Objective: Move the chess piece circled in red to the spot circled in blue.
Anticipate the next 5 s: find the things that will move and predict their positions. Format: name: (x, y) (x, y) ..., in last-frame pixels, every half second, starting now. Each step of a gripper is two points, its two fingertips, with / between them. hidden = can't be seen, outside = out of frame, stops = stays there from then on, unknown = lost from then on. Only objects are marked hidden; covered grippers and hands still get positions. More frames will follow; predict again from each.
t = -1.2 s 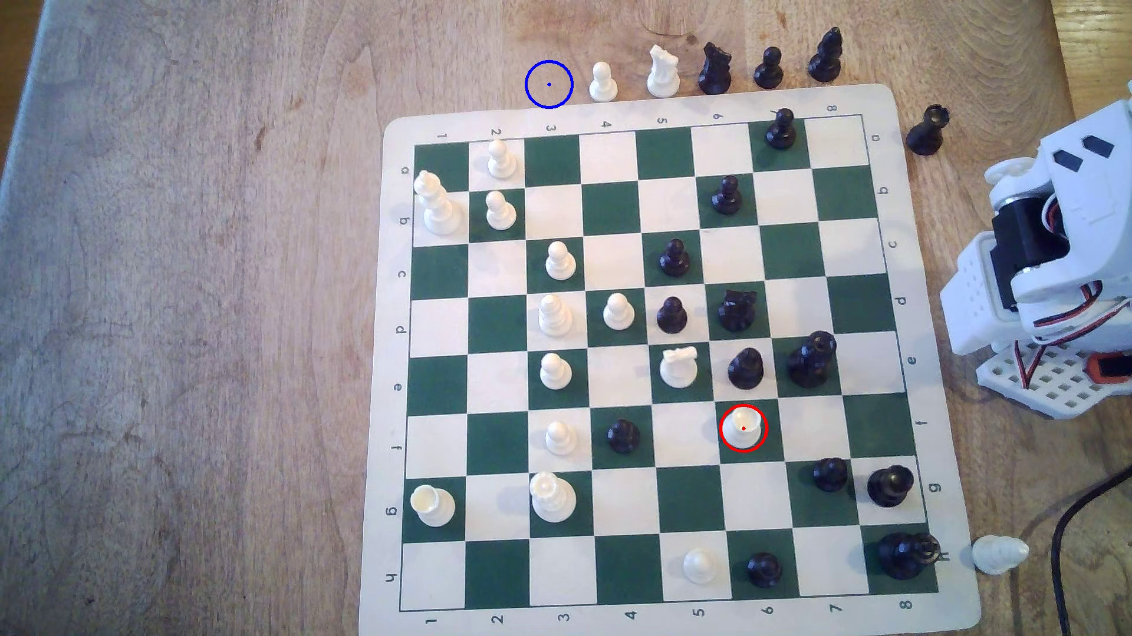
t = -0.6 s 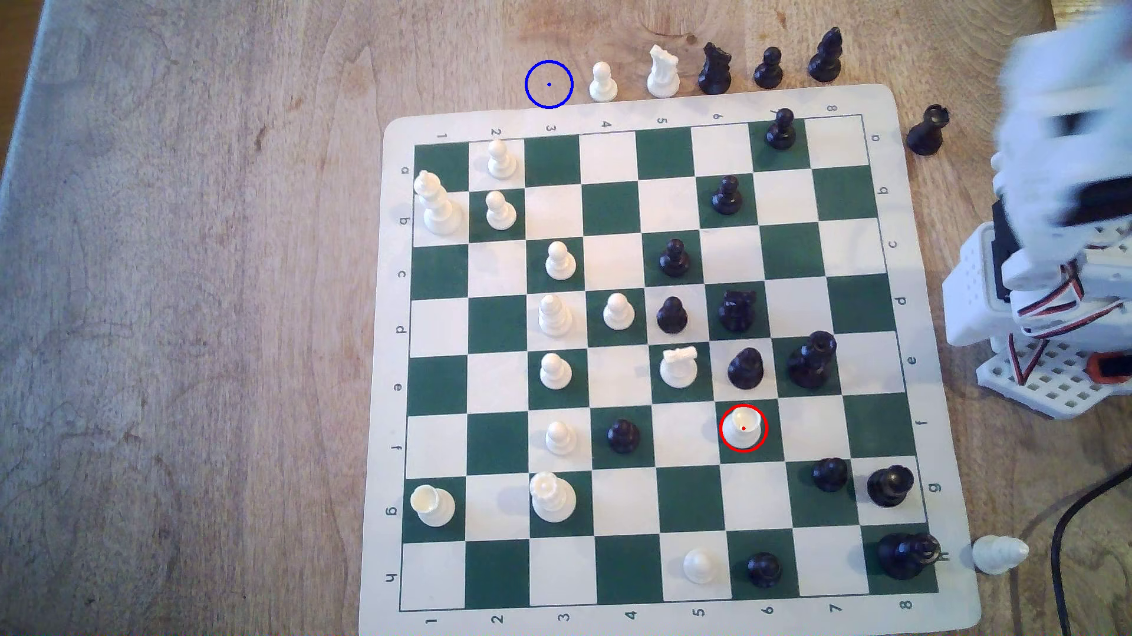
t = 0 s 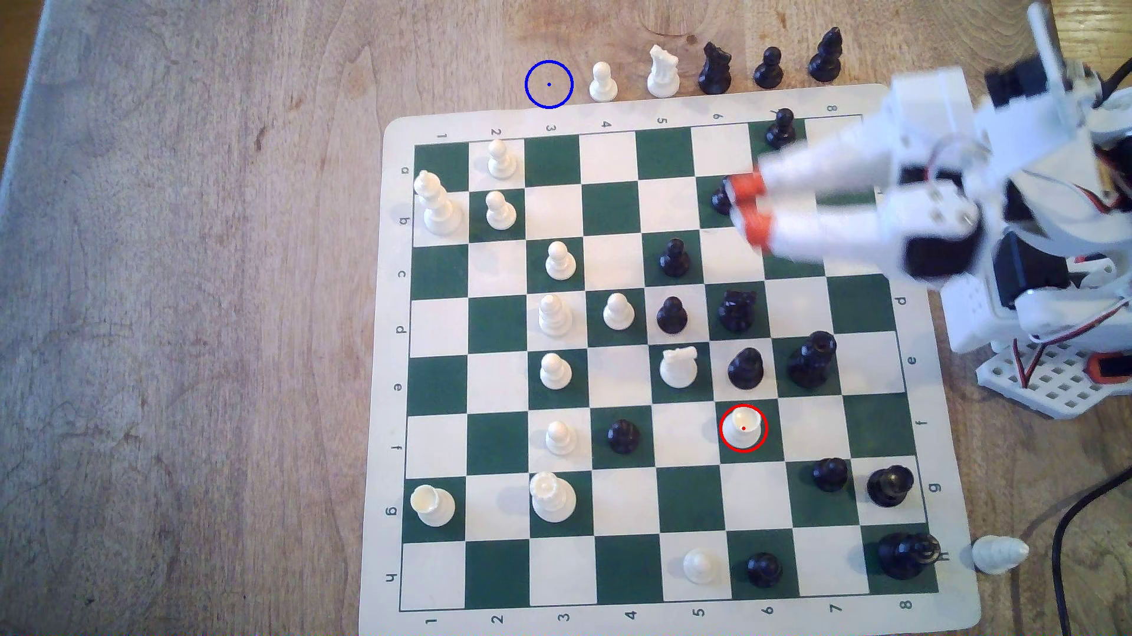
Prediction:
white chess piece: (743, 426) (743, 426) (743, 426) (743, 426) (743, 426) (742, 426) (736, 424) (677, 357) (589, 174) (556, 91) (549, 81)
gripper: (734, 246)/(732, 234) (792, 418)/(783, 404) (800, 432)/(784, 408) (779, 433)/(766, 411) (754, 438)/(742, 416) (742, 442)/(730, 420) (737, 438)/(730, 424) (682, 380)/(677, 364) (578, 163)/(582, 148) (553, 80)/(558, 67) (542, 77)/(547, 65)

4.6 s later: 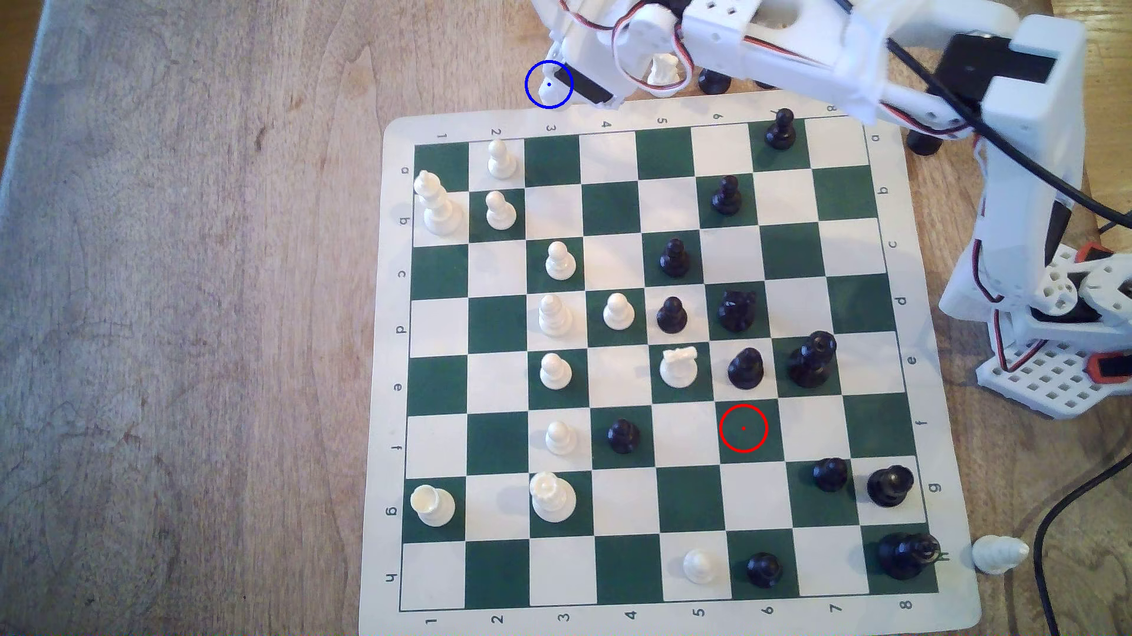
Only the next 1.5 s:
gripper: (548, 84)/(553, 72) (546, 80)/(551, 68) (544, 74)/(548, 62) (543, 74)/(554, 47)

